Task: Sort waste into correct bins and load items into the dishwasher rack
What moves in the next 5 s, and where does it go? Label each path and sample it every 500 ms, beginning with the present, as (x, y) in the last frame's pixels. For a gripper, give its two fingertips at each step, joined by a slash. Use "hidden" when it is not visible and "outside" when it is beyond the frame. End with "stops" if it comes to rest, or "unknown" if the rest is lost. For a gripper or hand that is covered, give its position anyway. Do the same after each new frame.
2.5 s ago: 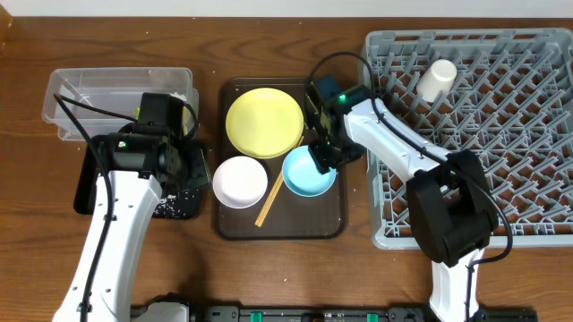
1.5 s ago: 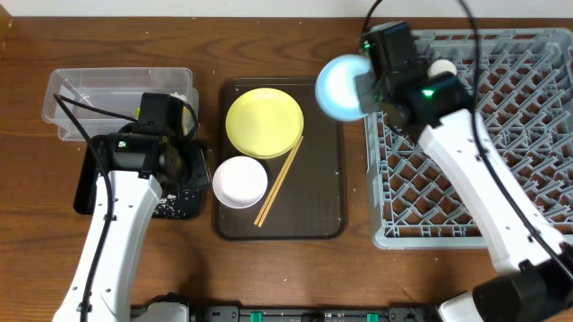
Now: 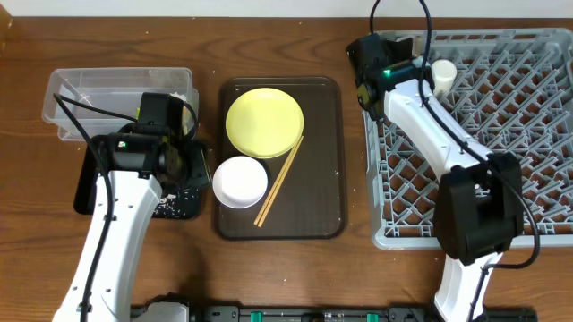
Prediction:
yellow plate: (264, 123) (264, 123) (264, 123) (264, 123) (264, 123) (263, 125) (268, 121) (322, 92) (407, 70) (448, 102) (462, 121)
robot's right gripper: (429, 87)/(429, 87) (391, 109)/(399, 108) (381, 92)/(397, 91) (350, 95)/(350, 95) (296, 116)/(307, 114) (298, 122)/(305, 121) (302, 118)/(302, 118) (350, 49)/(350, 49) (461, 43)/(461, 43) (510, 61)/(510, 61) (493, 81)/(493, 81)

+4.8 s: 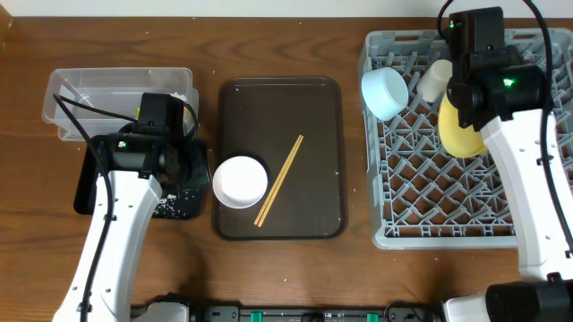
yellow plate: (466, 118) (457, 124) (443, 131) (447, 132) stops
wooden chopstick: (278, 180) (278, 180) (278, 180) (278, 180) (278, 180) (278, 180) (282, 183) (298, 196) (298, 196) (298, 196) (305, 192)
wooden chopstick: (281, 182) (281, 182) (281, 182) (281, 182) (281, 182) (281, 182) (285, 185) (301, 199) stops
robot's right gripper: (503, 75)/(503, 75) (489, 86)/(489, 86) (448, 94)/(454, 91) (410, 99)/(427, 94) (308, 129)/(322, 124) (266, 165)/(275, 164) (271, 171)/(277, 171) (284, 185)/(292, 184) (305, 165)/(315, 164) (306, 189)/(315, 188) (302, 195)/(310, 195)

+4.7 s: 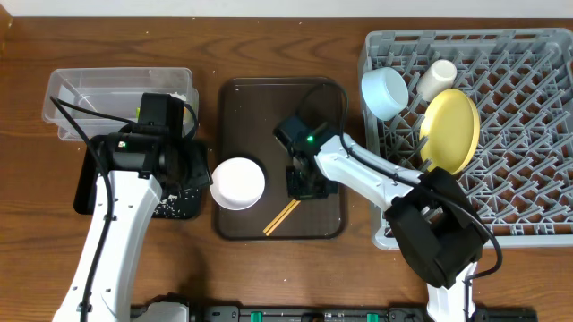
wooden chopstick: (298, 196) (310, 189) (322, 182) (328, 174) (345, 169) (393, 175) (395, 176) (391, 171) stops
wooden chopstick: (301, 199) (298, 195) (295, 190) stops
robot's right gripper: (303, 196)/(311, 196) (299, 189)/(306, 189) (326, 173)/(328, 173) (329, 170)/(329, 170) (339, 154)/(339, 154) (396, 157)/(396, 157) (394, 165)/(394, 165) (387, 164)/(396, 163) (375, 99)/(375, 99) (354, 105)/(354, 105) (368, 94)/(368, 94)

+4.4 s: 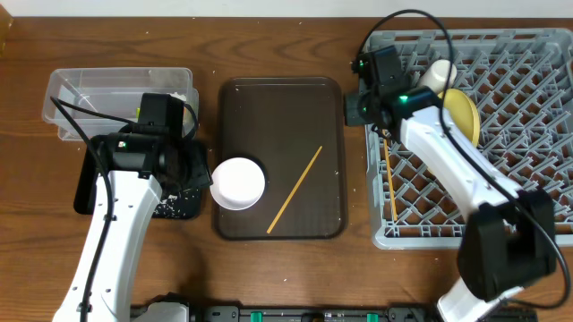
robot's right gripper: (355, 105)/(355, 105) (364, 99)/(364, 99) (383, 90)/(383, 90) (392, 103)/(392, 103) (393, 95)/(395, 95) (403, 107)/(406, 107) (390, 100)/(391, 100) (375, 96)/(376, 96) (321, 121)/(325, 119) (281, 176)/(294, 174) (287, 200)/(301, 199)

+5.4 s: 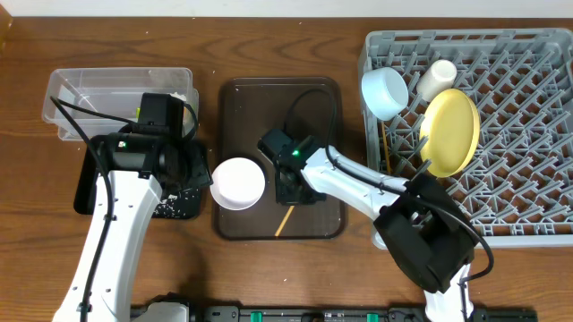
white bowl: (237, 183) (237, 183) (237, 183) (237, 183) (237, 183) (237, 183) (237, 183) (238, 183) (247, 181) (259, 179) hidden
wooden chopstick: (300, 192) (314, 174) (352, 152) (400, 155) (395, 171) (391, 183) stops
robot's left gripper: (176, 184)/(204, 175) (176, 184)/(204, 175) (176, 184)/(204, 175) (176, 184)/(204, 175) (176, 184)/(204, 175) (176, 184)/(204, 175) (176, 184)/(204, 175) (141, 200)/(167, 185) (128, 208)/(153, 189) stops
robot's right gripper: (296, 198)/(302, 197) (315, 183)/(315, 183) (367, 165)/(367, 165) (402, 165)/(402, 165) (393, 173)/(393, 173) (386, 170)/(395, 170) (345, 124)/(357, 123) (268, 161)/(281, 156) (268, 181)/(268, 181) (322, 144)/(322, 144) (436, 135)/(436, 135)

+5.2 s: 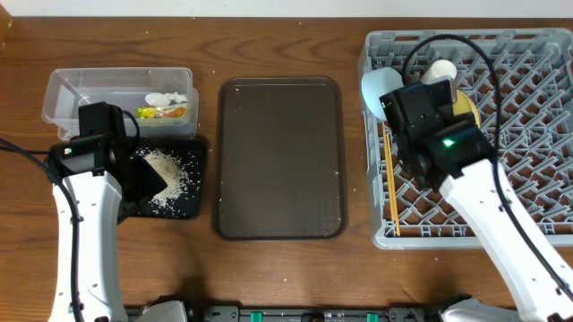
light blue bowl: (384, 93) (384, 93) (384, 93) (384, 93) (378, 79) stops
yellow plate: (449, 132) (449, 132) (449, 132) (449, 132) (437, 122) stops
white bowl: hidden (440, 140) (427, 140) hidden hidden (372, 140) (377, 143) (381, 143) (384, 138) (385, 141) (384, 151)
wooden chopstick: (389, 169) (389, 169) (389, 169) (389, 169) (374, 155) (371, 151) stops
wooden chopstick: (391, 183) (391, 183) (391, 183) (391, 183) (378, 168) (374, 165) stops
robot's right gripper: (462, 129)/(462, 129) (457, 128)/(457, 128) (443, 130)/(443, 130) (437, 143)/(437, 143) (386, 177)/(386, 177) (359, 174)/(365, 173) (347, 149)/(351, 148) (338, 151)/(339, 151) (363, 148)/(363, 148) (375, 149)/(375, 149) (379, 151)/(381, 151)

